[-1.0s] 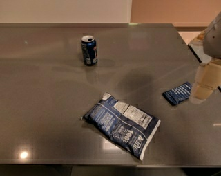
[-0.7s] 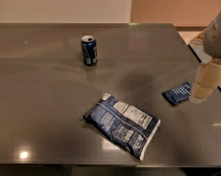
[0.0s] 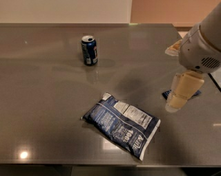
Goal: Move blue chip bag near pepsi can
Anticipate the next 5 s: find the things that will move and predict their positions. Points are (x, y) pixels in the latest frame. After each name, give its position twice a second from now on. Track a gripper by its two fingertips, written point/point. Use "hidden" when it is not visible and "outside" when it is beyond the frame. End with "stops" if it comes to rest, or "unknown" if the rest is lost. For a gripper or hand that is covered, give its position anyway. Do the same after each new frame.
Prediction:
blue chip bag: (122, 124) (122, 124) (122, 124) (122, 124) (122, 124) (122, 117) (122, 109) (124, 97) (132, 75) (130, 64) (125, 60)
robot gripper: (171, 110)/(166, 52) (158, 114)/(155, 58) (138, 119)/(137, 68) (131, 124)/(130, 76) (125, 130)/(124, 86) (124, 120)/(124, 89) (123, 109)/(123, 92) (124, 95)/(125, 87) (132, 74)/(132, 67) (129, 63)/(130, 57) (125, 59)/(126, 54)

